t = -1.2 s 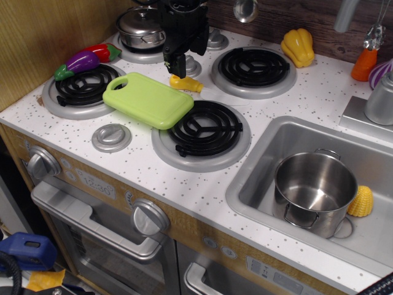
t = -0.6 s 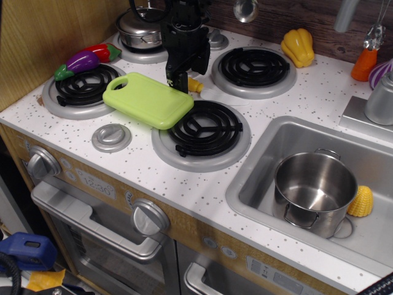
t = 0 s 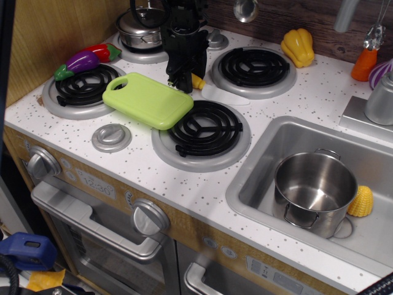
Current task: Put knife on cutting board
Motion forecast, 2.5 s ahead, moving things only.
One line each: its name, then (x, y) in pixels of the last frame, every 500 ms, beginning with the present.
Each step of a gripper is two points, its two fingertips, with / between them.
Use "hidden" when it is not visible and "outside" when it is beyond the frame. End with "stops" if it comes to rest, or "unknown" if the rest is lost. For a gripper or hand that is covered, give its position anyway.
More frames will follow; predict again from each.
toy knife with yellow handle: (211, 90) (206, 85) (205, 71) (197, 61) (173, 73) (158, 89)
black robot gripper: (187, 92)/(198, 81) (185, 85)/(196, 74) (182, 68)/(193, 57) (172, 57)/(184, 46) (148, 71)/(160, 59) (133, 87)/(145, 75)

